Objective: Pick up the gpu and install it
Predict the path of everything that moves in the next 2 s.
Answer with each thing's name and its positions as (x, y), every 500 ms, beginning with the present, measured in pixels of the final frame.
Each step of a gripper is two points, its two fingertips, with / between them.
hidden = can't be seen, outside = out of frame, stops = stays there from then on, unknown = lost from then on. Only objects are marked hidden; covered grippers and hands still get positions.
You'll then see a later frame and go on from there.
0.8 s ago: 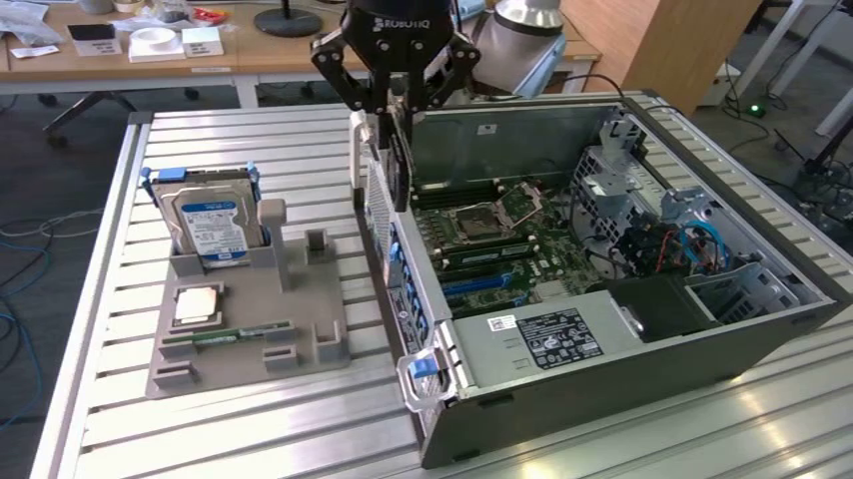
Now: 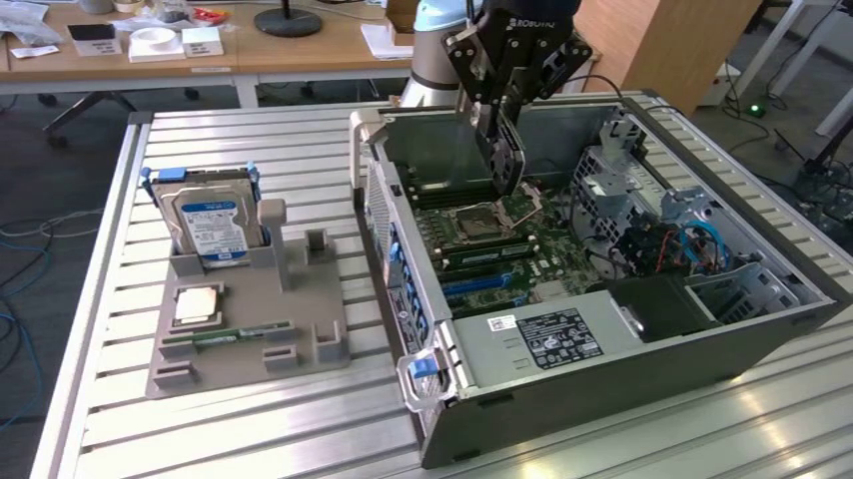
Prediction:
black graphics card: (503, 150) (503, 151) (508, 152) (518, 151) (526, 150)
gripper: (502, 132)/(486, 133) (502, 132)/(487, 133) (507, 131)/(491, 132) (514, 131)/(498, 132) (526, 130)/(511, 131)

